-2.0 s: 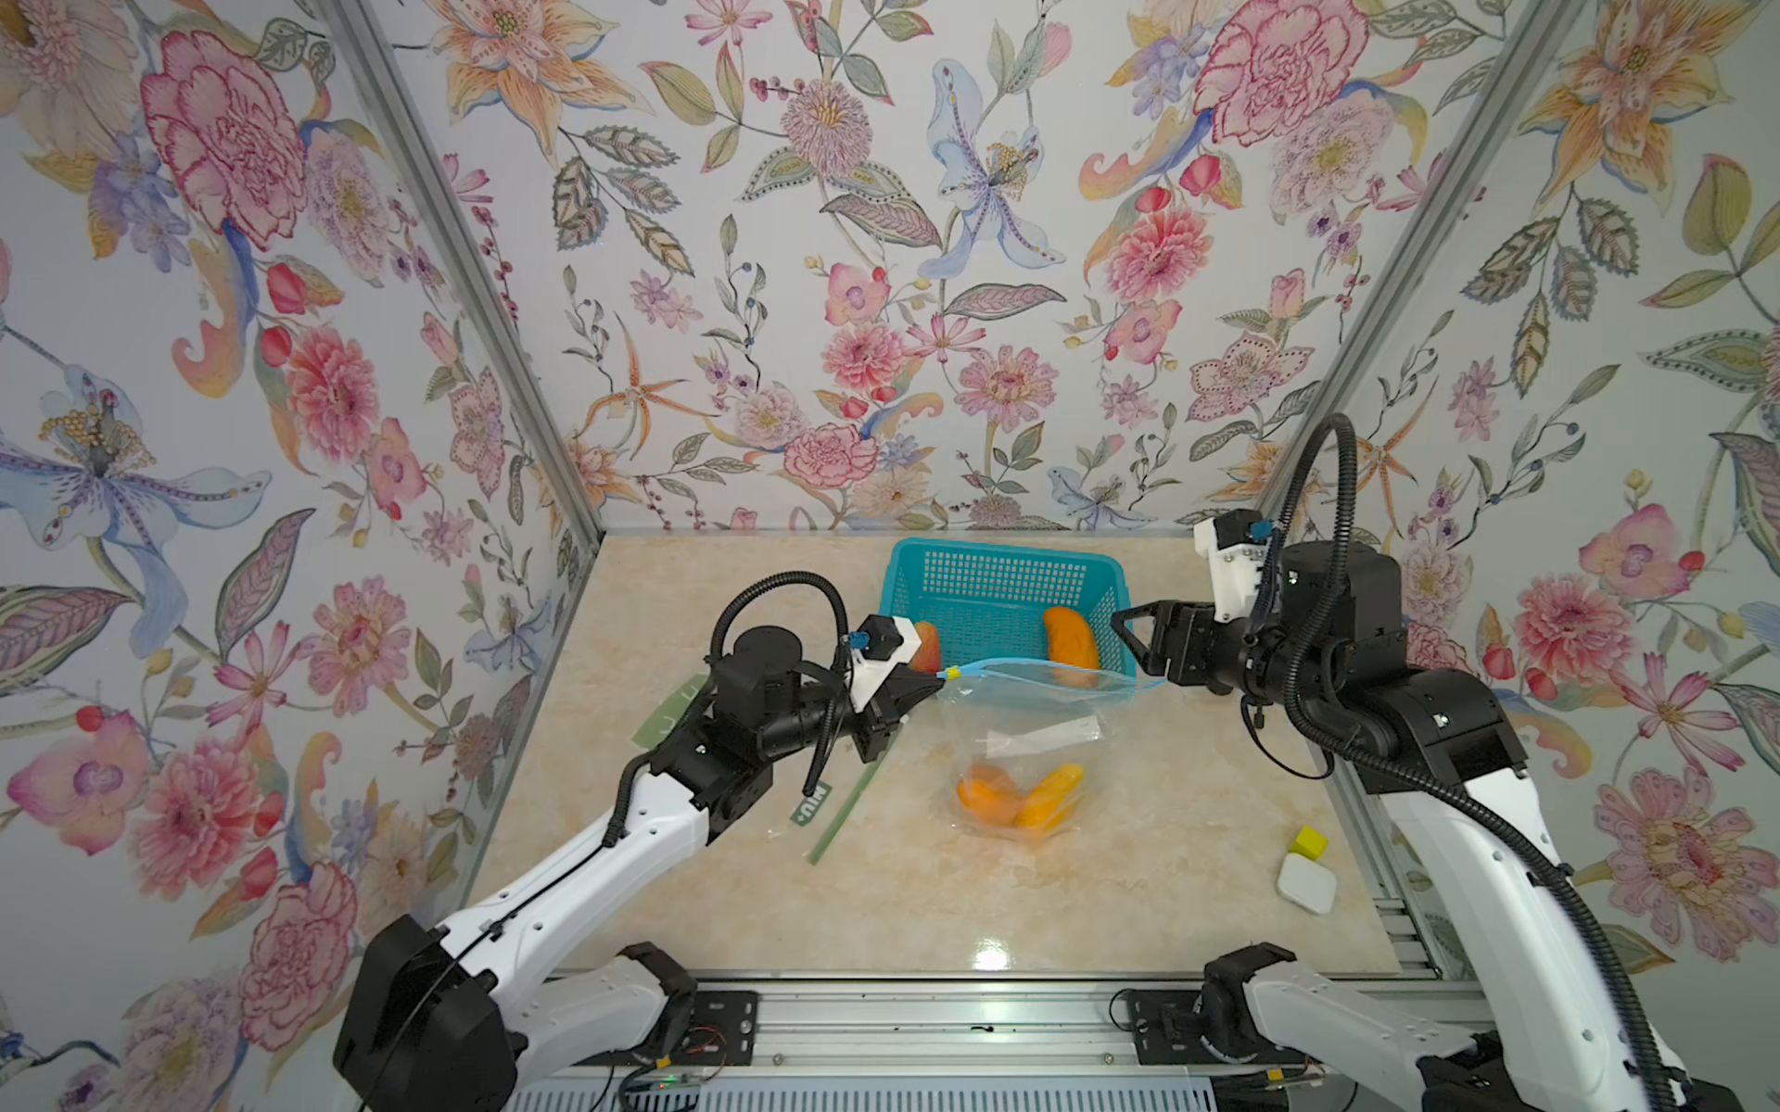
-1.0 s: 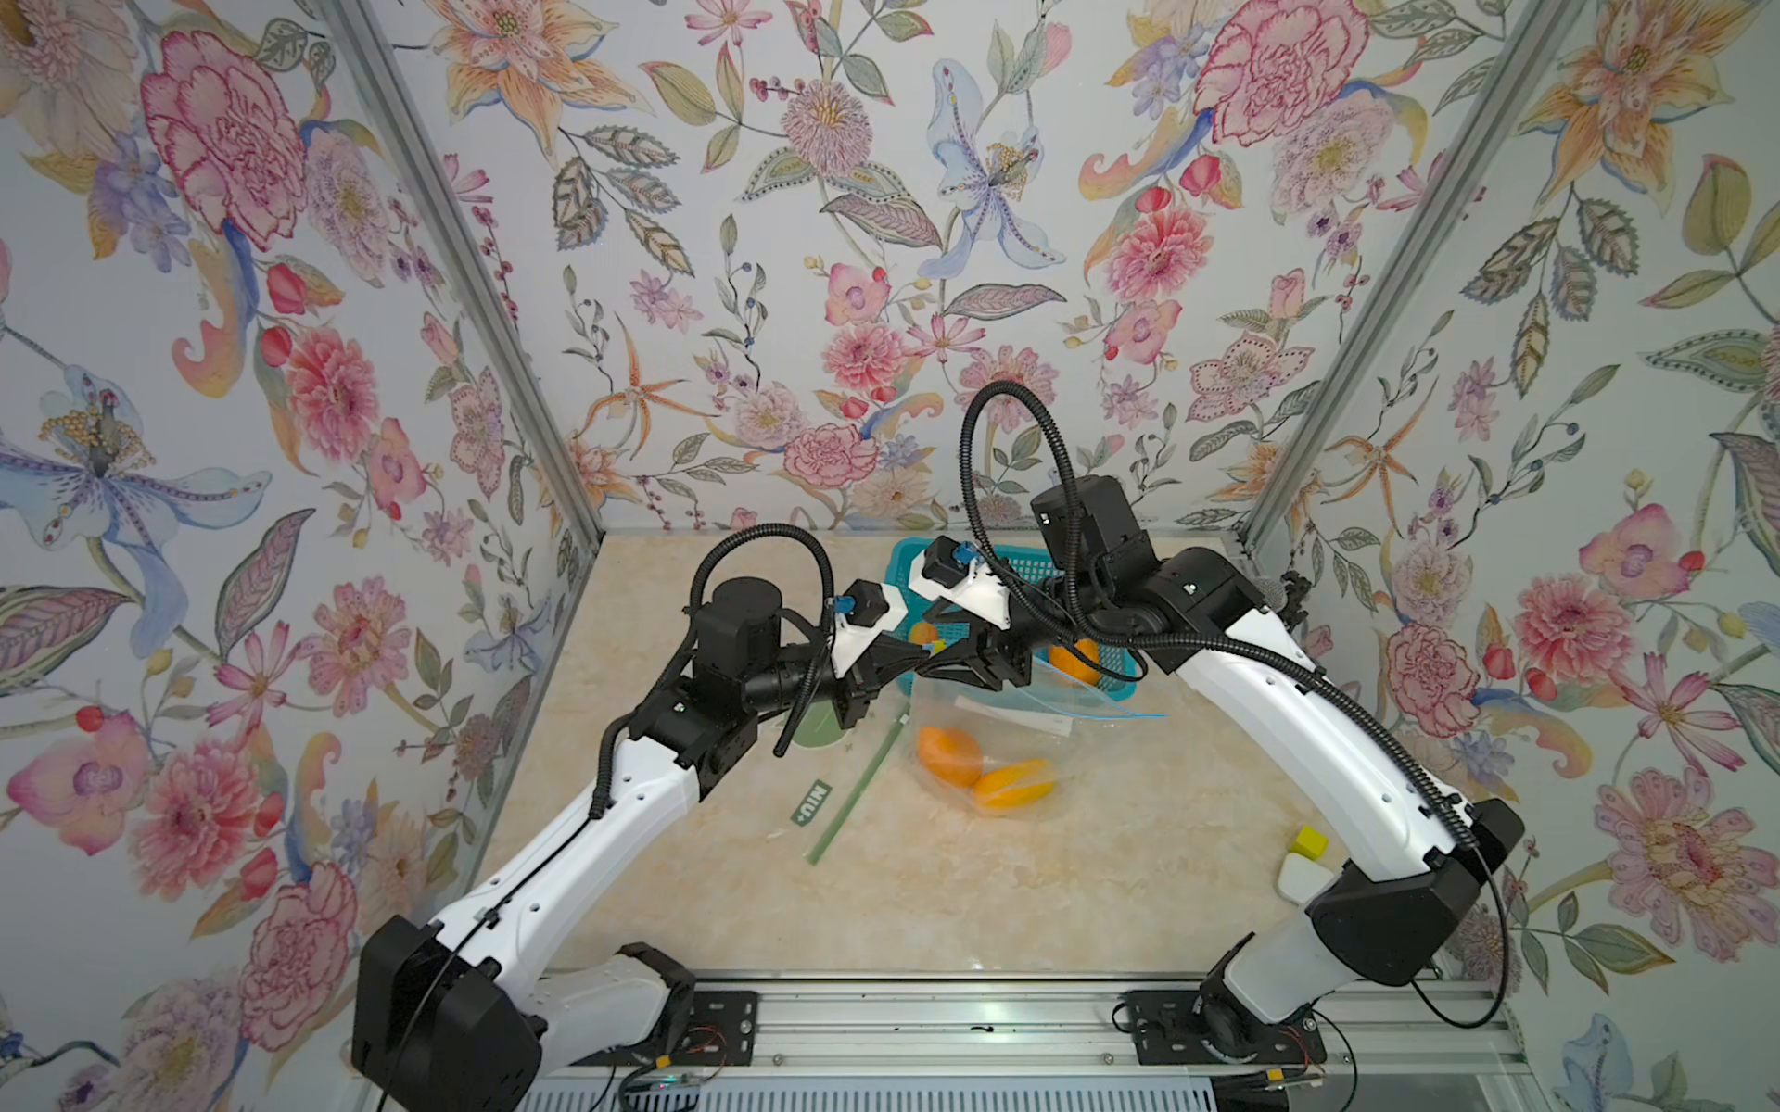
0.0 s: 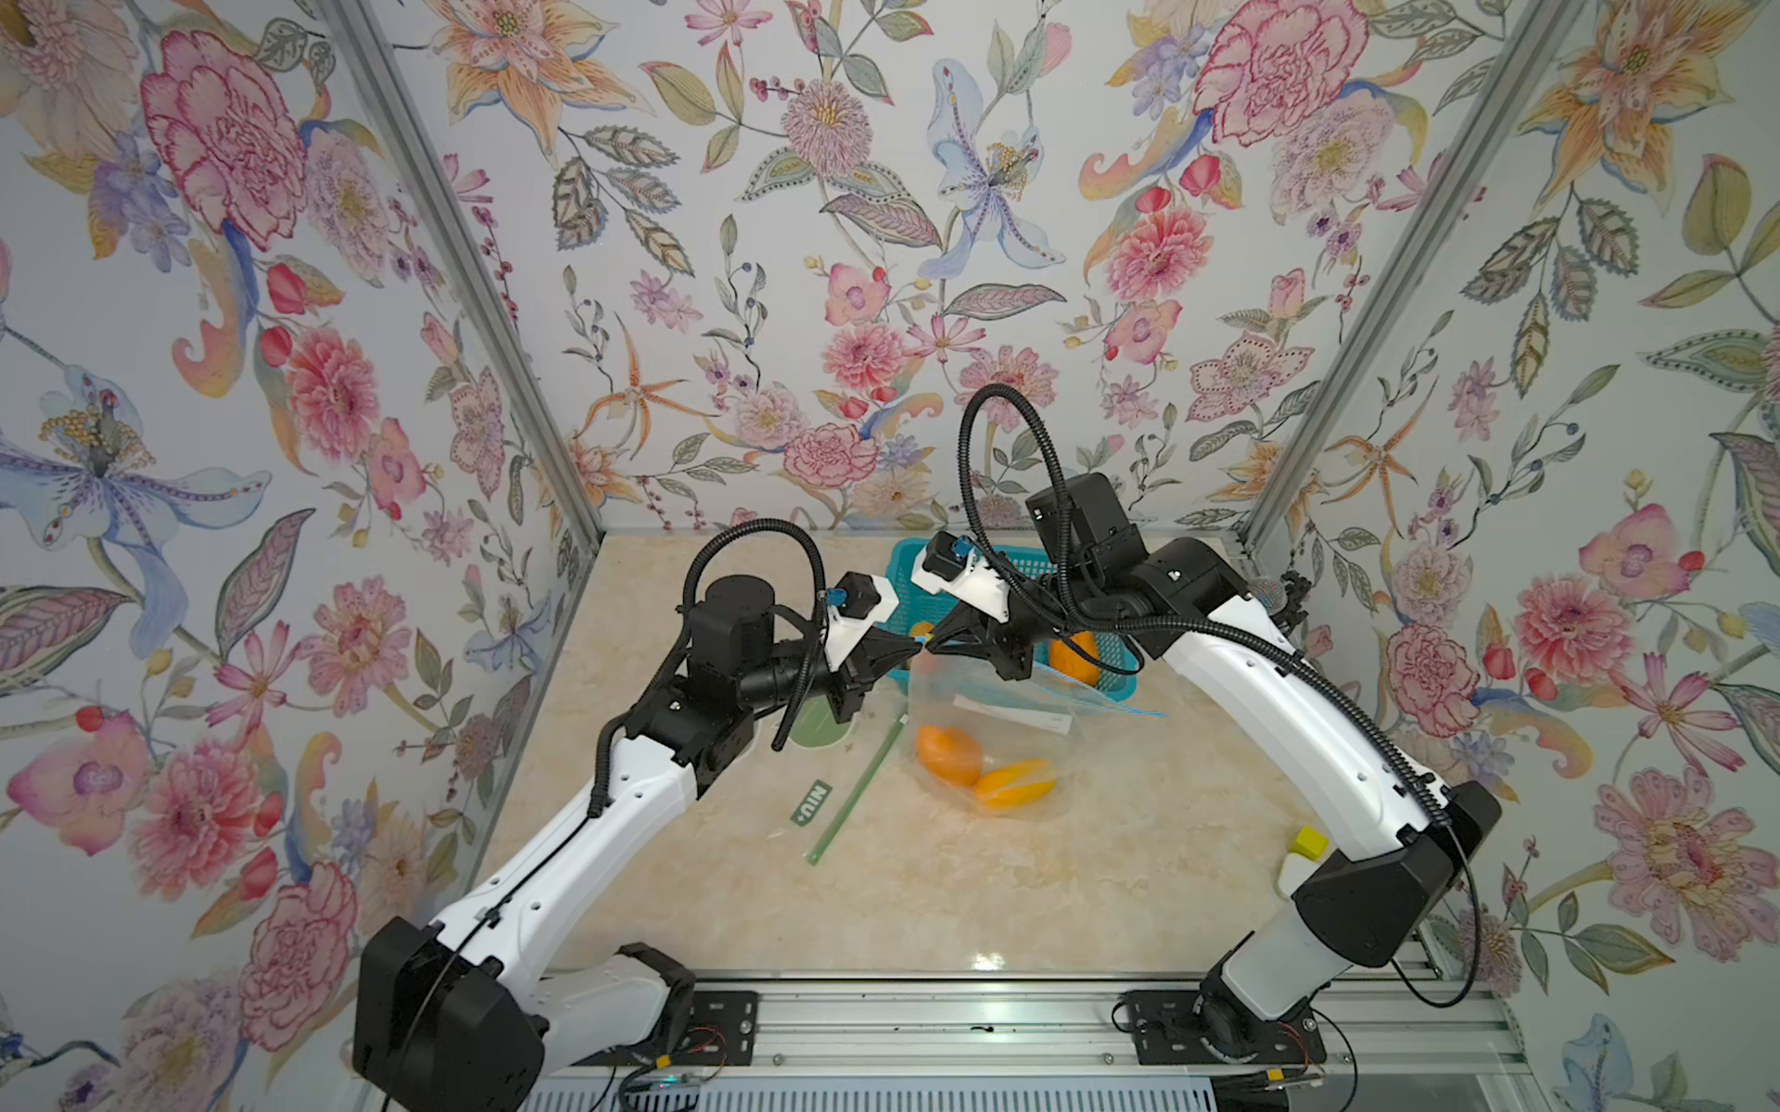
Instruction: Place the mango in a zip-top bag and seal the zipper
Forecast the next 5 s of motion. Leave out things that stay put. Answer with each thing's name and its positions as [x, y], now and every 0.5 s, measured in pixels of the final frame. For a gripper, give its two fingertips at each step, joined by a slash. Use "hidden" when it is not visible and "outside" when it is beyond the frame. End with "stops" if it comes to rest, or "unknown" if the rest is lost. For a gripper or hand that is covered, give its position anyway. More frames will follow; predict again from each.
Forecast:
clear zip-top bag with blue zipper: [1010, 734] [1004, 726] [993, 707] [977, 696] [968, 687] [968, 690] [968, 693] [966, 692] [949, 613] [877, 507] [800, 516]
orange mango: [948, 753] [943, 751] [938, 746] [923, 741] [910, 731] [912, 728] [913, 729] [915, 735] [911, 688] [847, 591] [762, 556]
yellow mango: [1015, 784] [1010, 781] [1007, 770] [992, 767] [982, 758] [985, 753] [985, 752] [987, 746] [986, 679] [987, 584] hidden
robot's left gripper: [920, 647]/[920, 647] [911, 636]/[911, 636] [887, 625]/[887, 625] [864, 611]/[864, 611] [851, 605]/[851, 605] [864, 565]/[915, 624] [933, 569]/[965, 630] [958, 627]/[958, 628] [944, 560]/[944, 560] [794, 396]/[794, 396] [798, 440]/[798, 440]
robot's right gripper: [931, 643]/[932, 639] [939, 633]/[940, 629] [983, 634]/[984, 630] [1049, 638]/[1051, 634] [1081, 642]/[1083, 639] [1074, 646]/[1076, 642] [1074, 646]/[1076, 642] [1074, 644]/[1076, 641] [1065, 650]/[1104, 596] [1100, 593]/[1174, 554] [1086, 596]/[1163, 568]

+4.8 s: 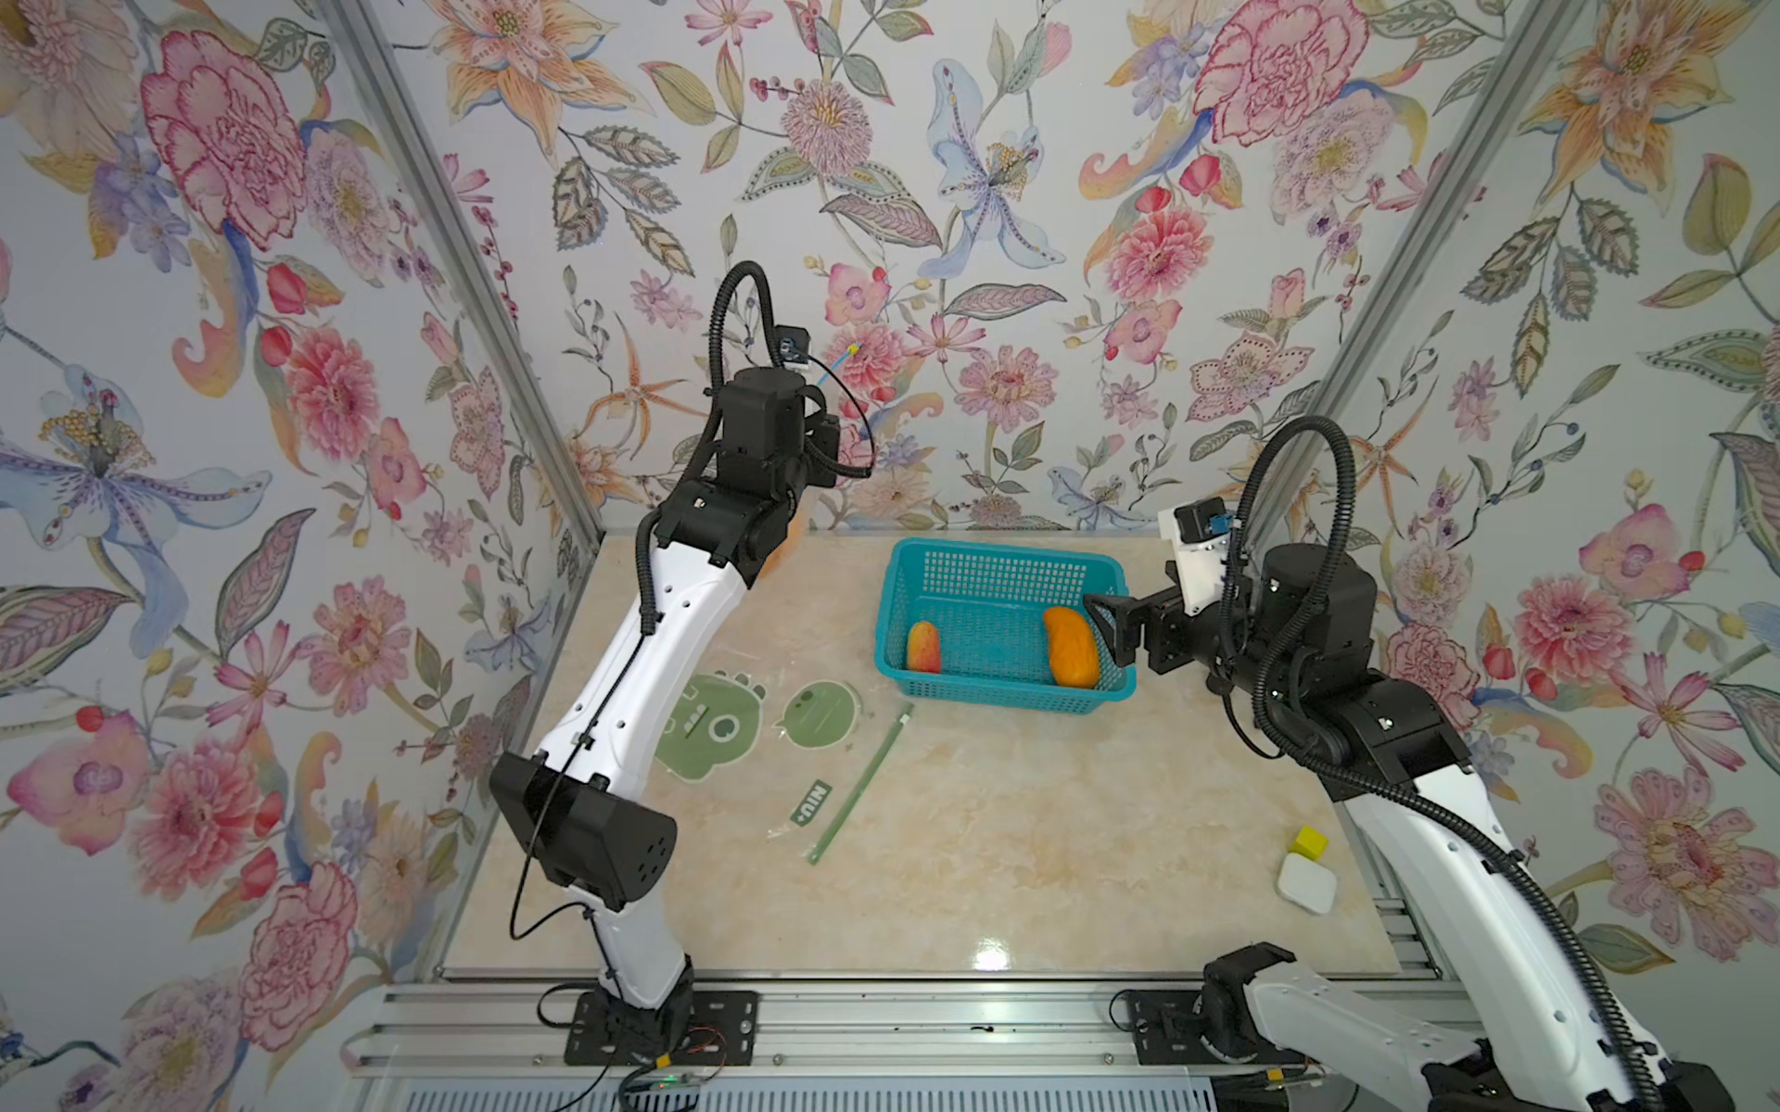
clear zip-top bag with blue zipper: [798, 509] [802, 526] [805, 543] [804, 559] stops
orange mango: [762, 556] hidden hidden [751, 609] stops
zip-top bag with green print: [765, 745] [761, 743] [758, 741] [756, 739] [756, 739] [756, 739] [760, 738] [762, 738] [775, 739] [837, 736] [879, 721]
robot's left gripper: [801, 414]/[801, 414] [766, 440]/[766, 440] [721, 456]/[721, 456] [834, 503]/[835, 503] [847, 521]/[880, 525] [844, 704]/[879, 712] [836, 765]/[873, 778] [839, 767]/[852, 770] [851, 780]/[851, 780] [894, 731]/[894, 731] [929, 723]/[929, 723]
robot's right gripper: [1089, 597]/[1165, 568] [1087, 598]/[1165, 570] [1073, 602]/[1150, 574] [1067, 605]/[1143, 577] [1062, 614]/[1138, 587] [1062, 620]/[1140, 601] [1062, 624]/[1142, 609] [1060, 622]/[1140, 607] [1059, 623]/[1138, 608] [1026, 691]/[1085, 690] [999, 678]/[1030, 674]

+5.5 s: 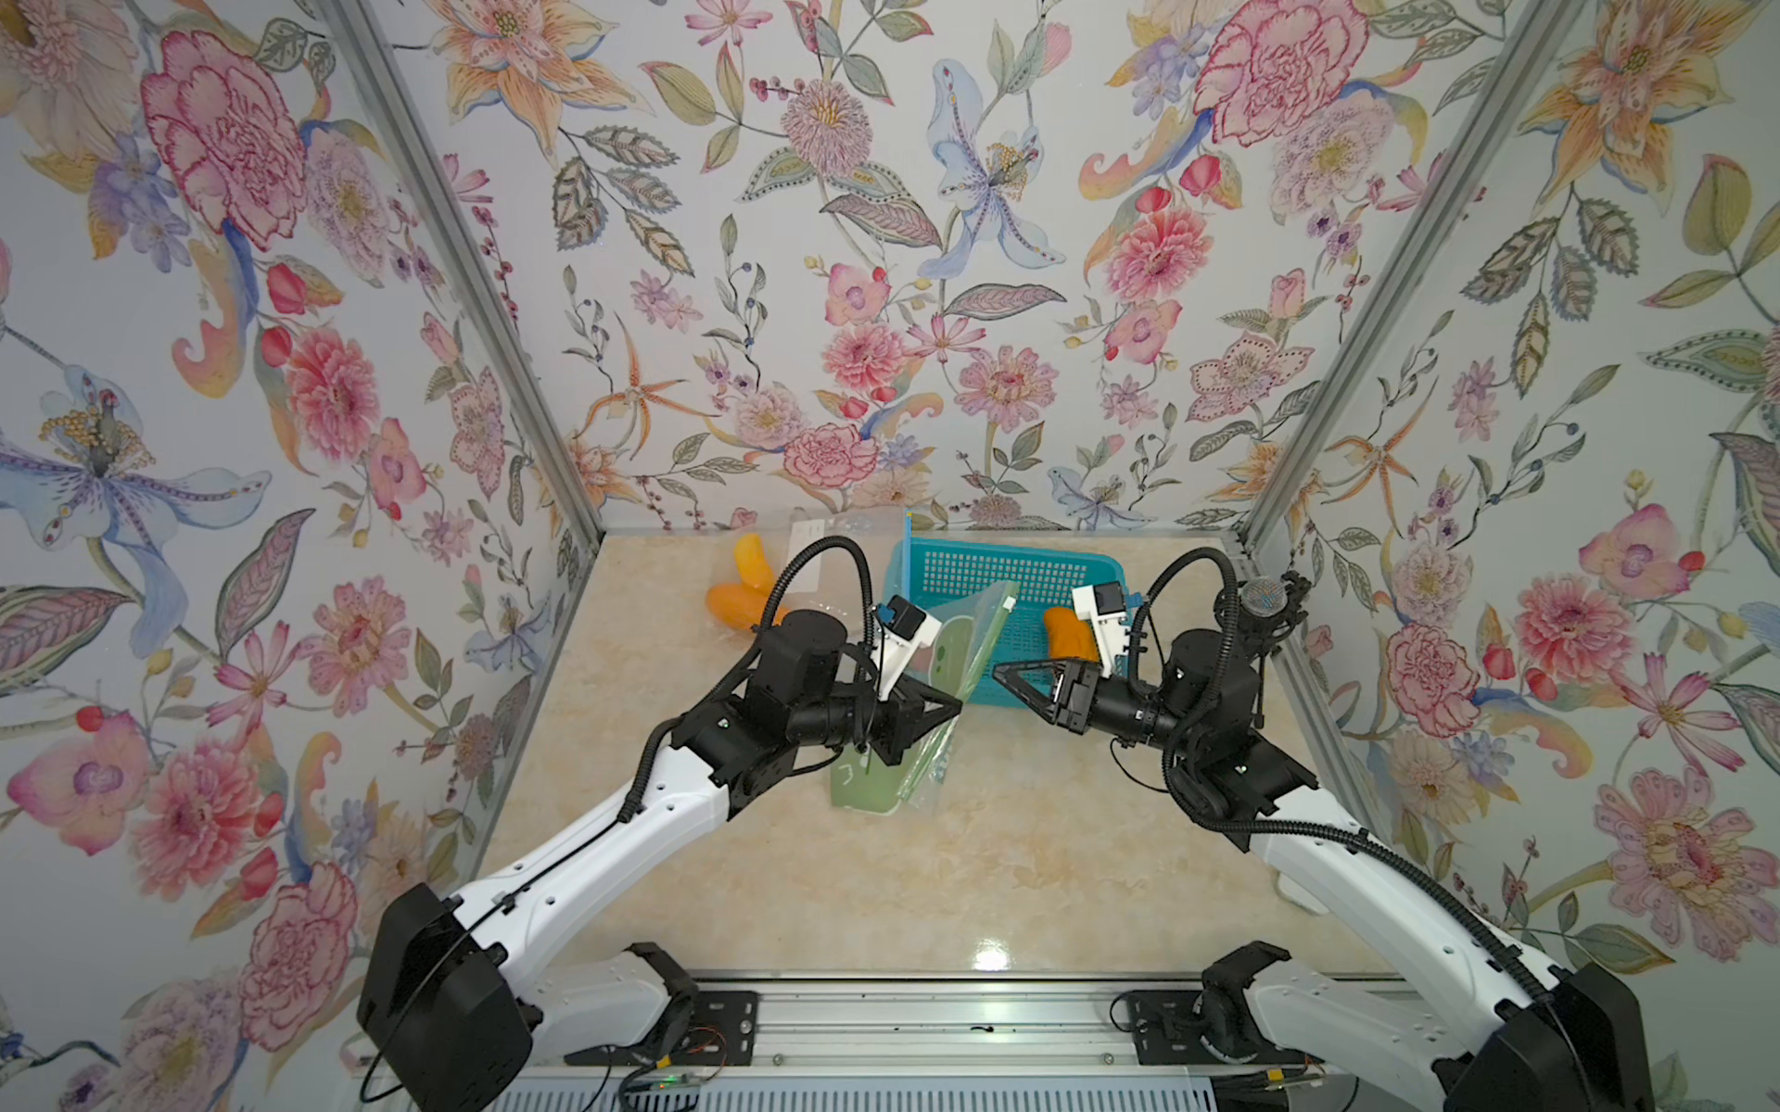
zip-top bag with green print: [921, 706] [921, 719] [931, 723] [926, 783] [919, 816] [918, 820] [918, 820] [909, 803] [894, 782] [888, 763] [916, 714]
robot's left gripper: [961, 708]/[961, 708] [967, 713]/[967, 713] [953, 702]/[972, 719] [936, 633]/[961, 645] [891, 663]/[913, 665] [830, 733]/[885, 737] [788, 776]/[851, 771] [816, 753]/[816, 753] [812, 706]/[812, 706] [802, 700]/[802, 700] [773, 665]/[830, 677]
robot's right gripper: [996, 670]/[1003, 670] [982, 663]/[984, 663] [993, 665]/[994, 665] [999, 679]/[1000, 678] [1024, 716]/[1029, 716] [1043, 749]/[1060, 753] [1033, 751]/[1054, 755] [1051, 742]/[1081, 750] [1036, 738]/[1065, 740] [993, 730]/[999, 728] [992, 695]/[993, 694]

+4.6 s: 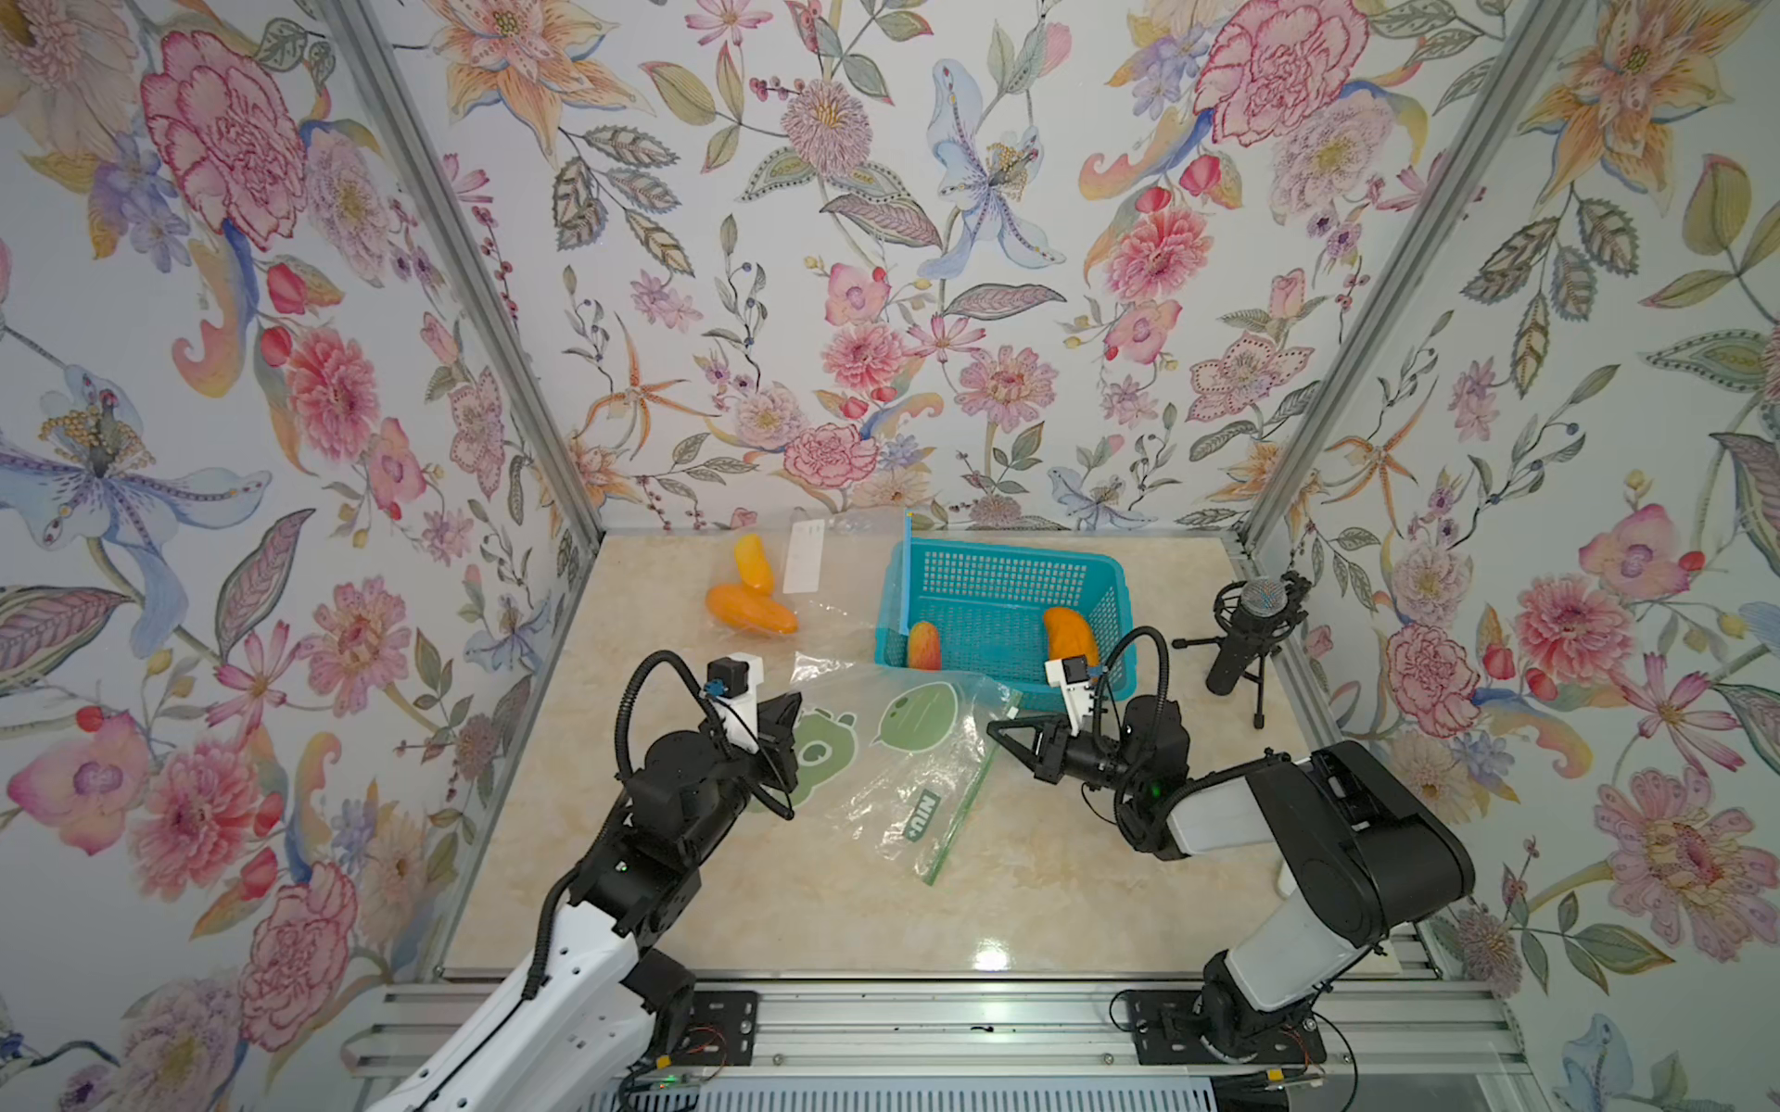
zip-top bag with green print: [887, 759] [926, 698] [969, 700] [1019, 747] [1032, 744] [1021, 719] [984, 708] [943, 694] [941, 680] stops
robot's left gripper: [800, 696]/[800, 696] [773, 634]/[844, 649] [855, 548]/[915, 601] [971, 535]/[994, 630] [988, 612]/[1004, 696] [1000, 600]/[1020, 676] [1005, 633]/[1005, 633] [974, 605]/[974, 605] [954, 571]/[954, 571] stops
robot's right gripper: [989, 728]/[990, 727] [1006, 668]/[1007, 667] [1036, 650]/[1037, 648] [1035, 647]/[1036, 644] [1039, 657]/[1040, 655] [1041, 653]/[1042, 651] [1034, 699]/[1055, 662] [1064, 723]/[1095, 693] [989, 712]/[1031, 689] [967, 676]/[1013, 653] [941, 667]/[997, 640]

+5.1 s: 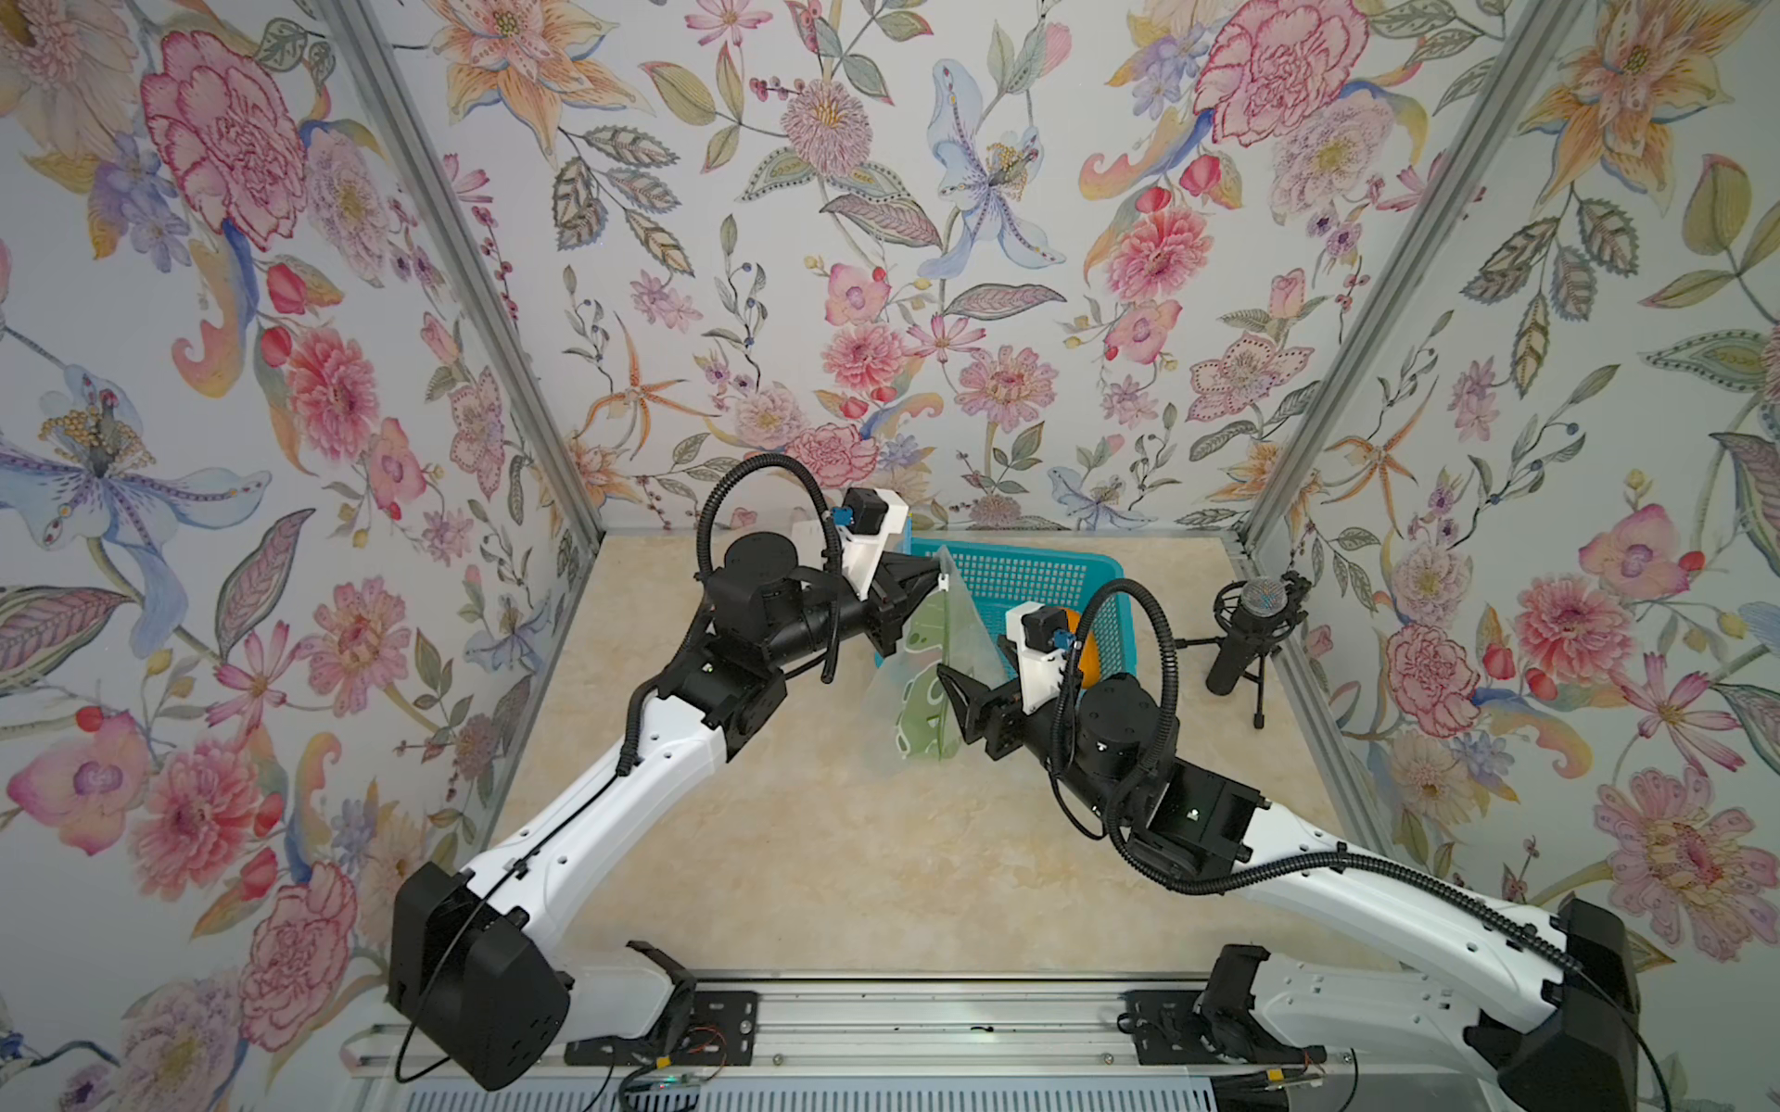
robot's left gripper: [951, 566]/[951, 566] [951, 566]/[951, 566] [951, 566]/[951, 566] [951, 566]/[951, 566] [951, 566]/[951, 566] [951, 568]/[951, 568] [953, 575]/[953, 575] [960, 586]/[960, 586] [960, 587]/[960, 587] [949, 582]/[956, 591] [856, 547]/[910, 581]
robot's right gripper: [942, 666]/[997, 640] [952, 658]/[1006, 634] [941, 665]/[1005, 635] [946, 658]/[1011, 632] [965, 642]/[1022, 625] [987, 621]/[1041, 605] [1011, 604]/[1058, 590] [1001, 610]/[1047, 588] [1021, 597]/[1034, 591] [1021, 604]/[1023, 602] [1007, 632]/[1009, 632]

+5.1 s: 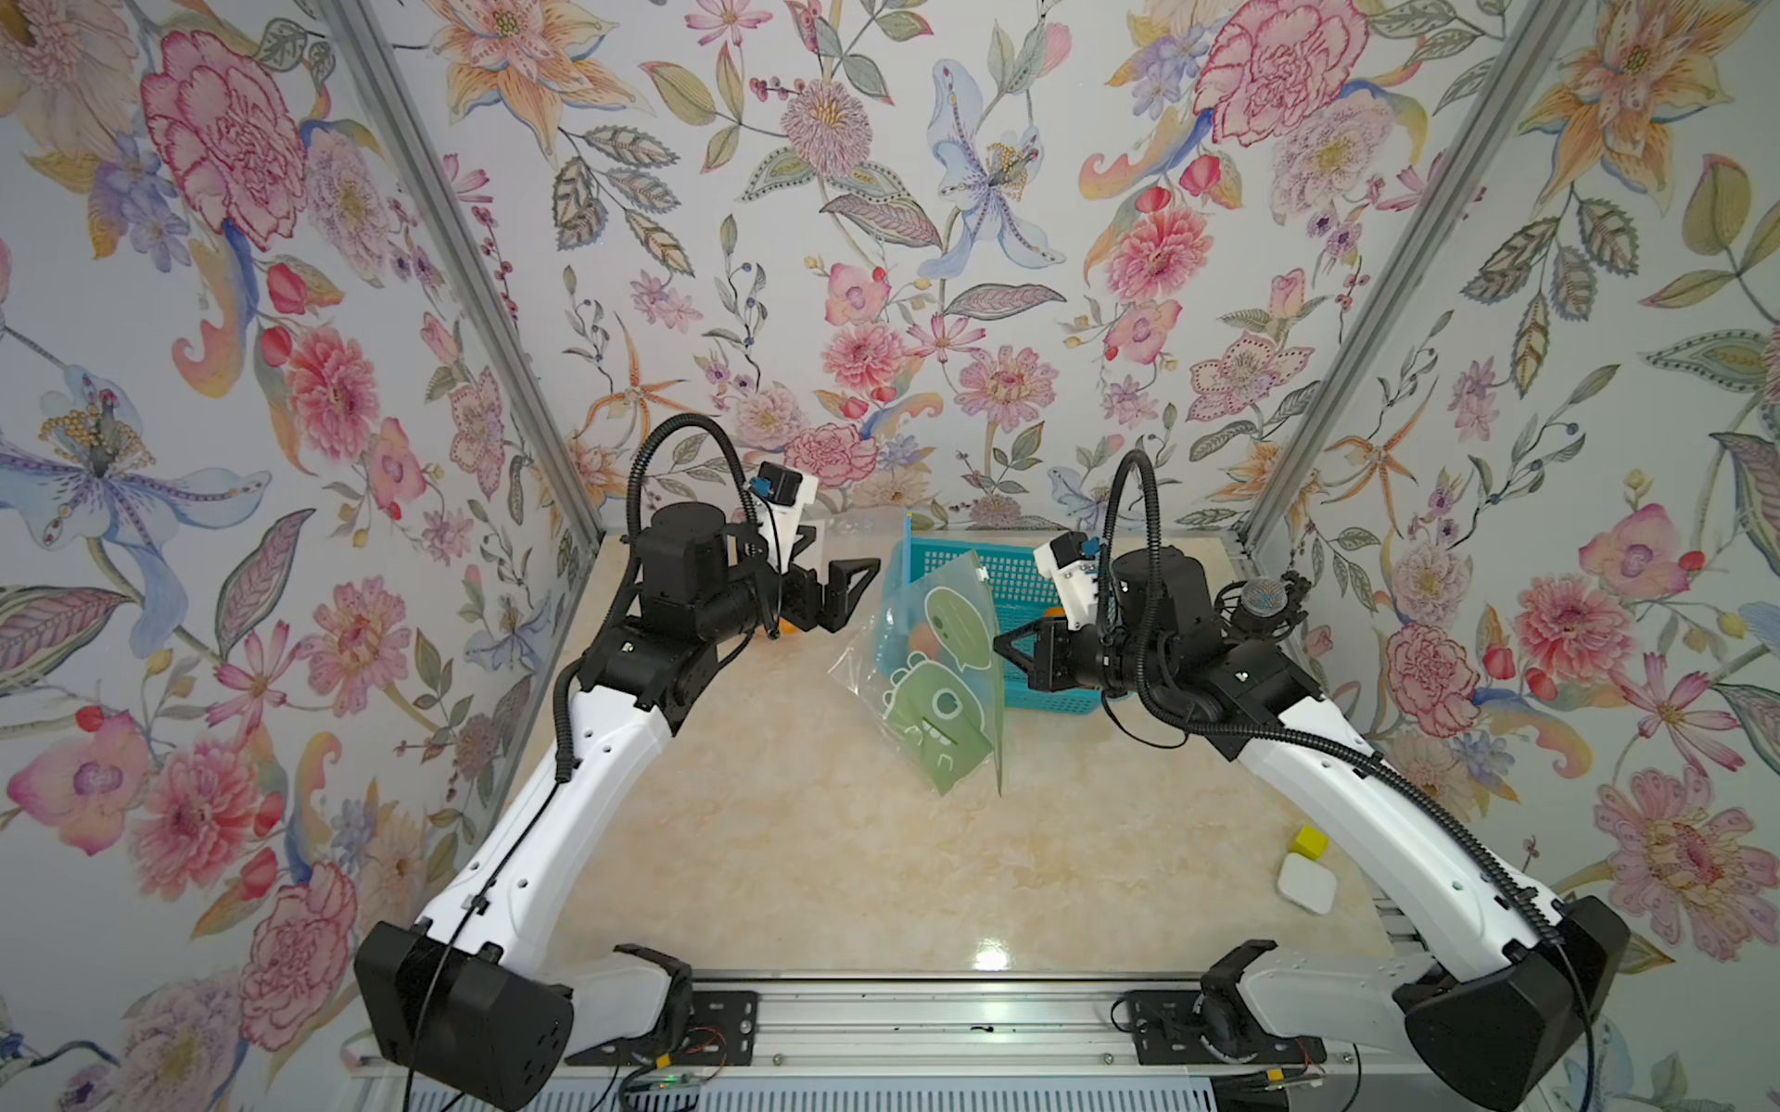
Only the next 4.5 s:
zip-top bag with green print: [926, 673] [935, 694] [940, 698] [946, 695] [954, 706] [903, 654] [881, 721] [863, 732] stops
robot's left gripper: [822, 536]/[879, 564] [917, 635]/[961, 661] [965, 640]/[1004, 662] [986, 650]/[1000, 657] [985, 655]/[985, 655] [946, 615]/[946, 615] [870, 670]/[870, 670] [884, 654]/[884, 654] stops
robot's right gripper: [996, 643]/[998, 643] [992, 643]/[993, 643] [995, 646]/[996, 646] [997, 645]/[999, 645] [999, 644]/[1000, 645] [1026, 636]/[1028, 636] [979, 658]/[981, 658] [975, 625]/[1009, 621] [1040, 625]/[1093, 619] [1046, 650]/[1101, 638]

